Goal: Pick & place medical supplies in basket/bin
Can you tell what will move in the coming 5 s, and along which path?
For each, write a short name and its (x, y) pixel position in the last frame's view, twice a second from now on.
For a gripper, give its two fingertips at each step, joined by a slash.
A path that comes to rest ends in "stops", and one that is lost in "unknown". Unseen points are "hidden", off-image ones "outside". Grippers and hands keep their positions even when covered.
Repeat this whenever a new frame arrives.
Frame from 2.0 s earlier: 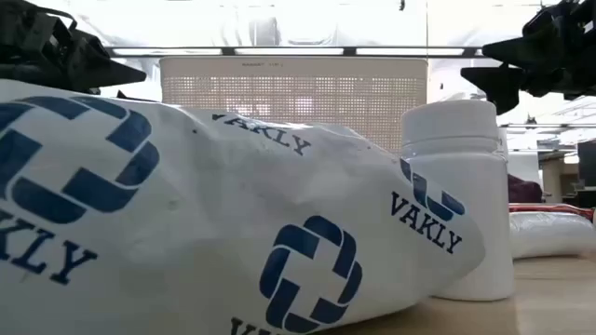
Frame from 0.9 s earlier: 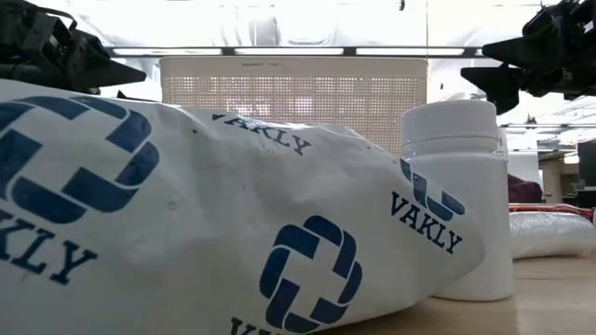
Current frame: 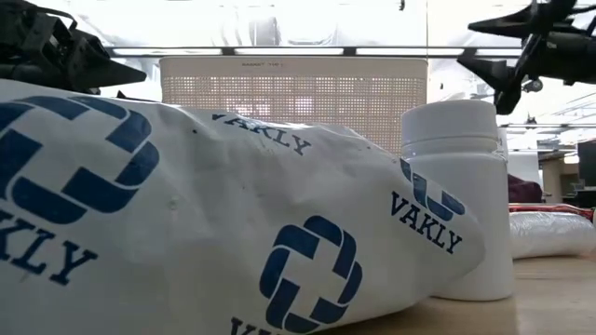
flat red packet: (548, 210) (548, 210) (548, 210) (548, 210) (548, 210) (548, 210) (498, 141) (415, 24) hidden hidden hidden
robot's left gripper: (158, 109)/(145, 83) (157, 90)/(149, 49) (144, 74)/(129, 27) (144, 76)/(130, 29) (143, 85)/(130, 38) (143, 84)/(130, 37) (143, 84)/(130, 37) (143, 84)/(130, 38) (144, 84)/(131, 38) (144, 85)/(132, 38) (150, 48)/(139, 2)
robot's right gripper: (465, 30)/(456, 59) outside (512, 39)/(532, 79) (561, 101)/(582, 116) (552, 157)/(567, 169) (534, 228)/(553, 225) (507, 227)/(520, 225) (396, 12)/(408, 34) (327, 63)/(341, 75) (329, 55)/(355, 73) (365, 5)/(388, 22)

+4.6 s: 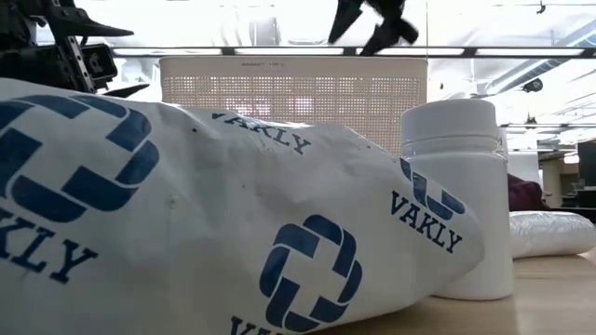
robot's left gripper: (146, 86)/(134, 40) (146, 50)/(138, 4) (45, 88)/(29, 31) outside outside outside (29, 71)/(29, 61) outside (239, 71)/(242, 67) (212, 61)/(222, 40) (68, 49)/(73, 10)
robot's right gripper: (332, 39)/(357, 57) (385, 18)/(408, 32) (453, 54)/(468, 60) (476, 80)/(494, 81) (476, 87)/(496, 86) (473, 95)/(492, 95) (443, 60)/(467, 69) (440, 47)/(464, 58) (439, 47)/(464, 59) (440, 48)/(464, 59) (438, 56)/(461, 63)

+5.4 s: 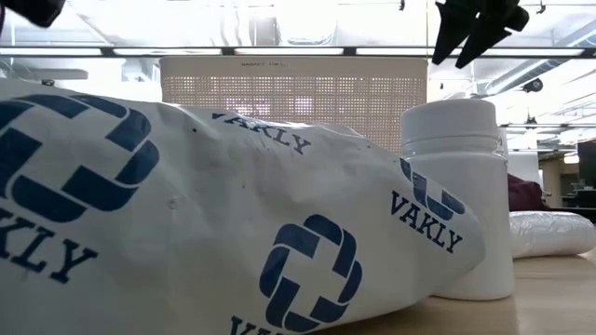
plastic-wrapped white gauze roll: (546, 234) (546, 234) (546, 234) (546, 234) (546, 234) (546, 234) (546, 234) (546, 234) (546, 234) (545, 228) (542, 212)
orange prescription bottle: hidden hidden hidden hidden (131, 43) (222, 25) hidden hidden hidden hidden hidden
robot's left gripper: outside outside outside outside (167, 1)/outside (254, 91)/(264, 82) (258, 125)/(273, 118) outside (156, 8)/outside (150, 19)/outside (150, 20)/outside
robot's right gripper: (435, 64)/(457, 68) (439, 68)/(456, 69) (442, 69)/(456, 69) (442, 69)/(457, 70) (442, 65)/(458, 68) (441, 65)/(459, 69) (442, 68)/(461, 71) (503, 86)/(488, 97) (590, 145)/(518, 169) (569, 218)/(493, 211) (578, 262)/(517, 249)

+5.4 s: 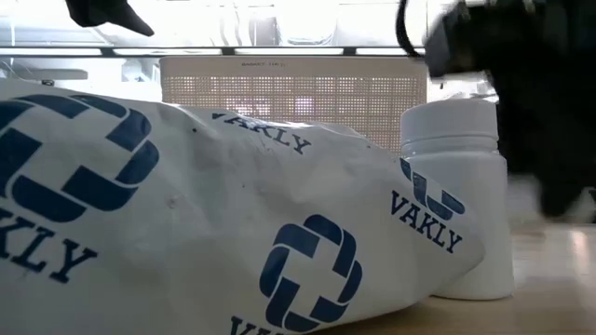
robot's left gripper: (152, 23)/outside (152, 24)/outside (143, 31)/outside (122, 84)/(116, 46) (159, 153)/(161, 140) (177, 189)/(200, 199) (171, 195)/(186, 202) (195, 171)/(196, 171) (194, 68)/(194, 68) outside (214, 31)/(227, 17)
robot's right gripper: (530, 209)/(514, 210) (368, 2)/(371, 5) (330, 70)/(344, 80) (348, 24)/(360, 33) (385, 31)/(396, 31) (400, 29)/(413, 29) (421, 40)/(433, 40) (417, 44)/(429, 42) (417, 43)/(429, 41) (414, 38)/(426, 37) (403, 21)/(416, 33)

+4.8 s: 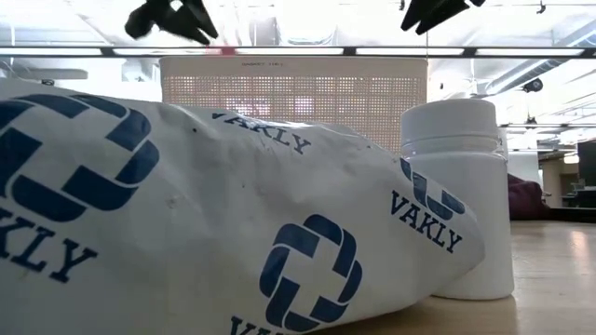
robot's left gripper: (210, 35)/(216, 30) outside outside outside outside outside outside outside outside outside outside
robot's right gripper: (403, 30)/(417, 34) outside/(444, 26) outside/(494, 68) (486, 98)/(449, 132) (450, 210)/(431, 203) (414, 227)/(414, 217) (389, 239)/(395, 236) outside/(385, 4) (322, 49)/(335, 59) (301, 82)/(319, 92) (298, 50)/(320, 65)

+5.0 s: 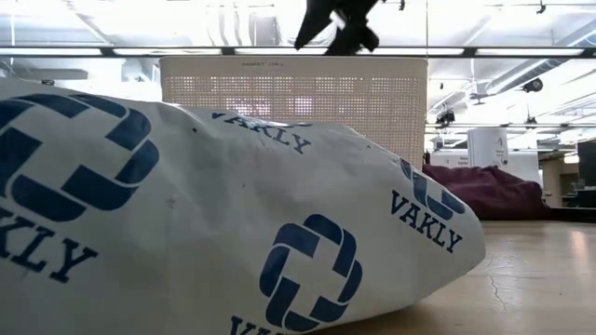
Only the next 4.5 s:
robot's left gripper: outside outside (151, 60)/(151, 56) (156, 106)/(156, 106) (147, 151)/(147, 151) (181, 190)/(181, 190) (197, 185)/(197, 185) (199, 188)/(199, 188) (197, 191)/(197, 191) (214, 181)/(214, 181)
robot's right gripper: (298, 50)/(320, 65) (356, 20)/(375, 47) (393, 66)/(403, 74) (364, 127)/(364, 127) (345, 196)/(345, 196) (263, 153)/(263, 153) (364, 191)/(364, 191) (369, 202)/(369, 202) (396, 155)/(396, 155) (433, 209)/(433, 209)

